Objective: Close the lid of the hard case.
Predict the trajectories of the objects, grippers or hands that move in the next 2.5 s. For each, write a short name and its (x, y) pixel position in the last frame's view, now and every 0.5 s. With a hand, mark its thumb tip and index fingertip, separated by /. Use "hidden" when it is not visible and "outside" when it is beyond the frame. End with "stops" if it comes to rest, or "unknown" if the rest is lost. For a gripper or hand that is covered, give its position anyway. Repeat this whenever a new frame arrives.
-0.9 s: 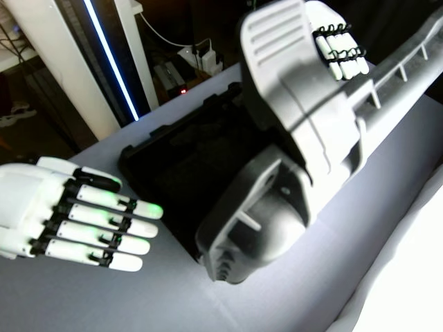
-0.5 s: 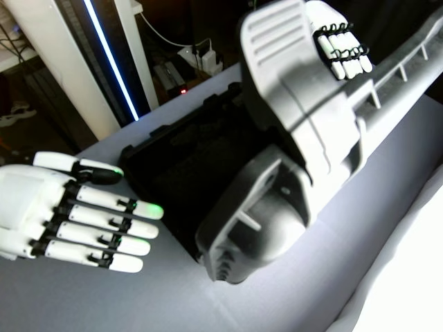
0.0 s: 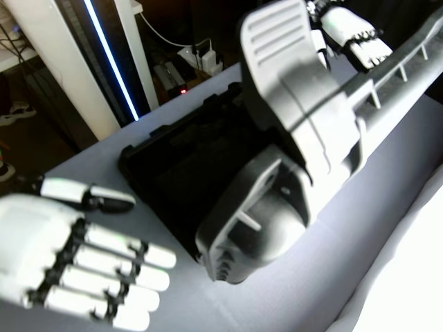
black hard case lid: (324, 144) (324, 144) (316, 138) (292, 133) (256, 129) (235, 126)
left robot hand: (134, 203)/(175, 260) (170, 248)/(221, 326) (194, 232)/(250, 305) (191, 210)/(249, 272) (171, 185)/(227, 231) (159, 170)/(215, 206)
right robot hand: (327, 71)/(374, 77) (344, 89)/(418, 106) (345, 93)/(422, 113) (337, 83)/(405, 105) (322, 64)/(375, 88) (313, 53)/(356, 78)

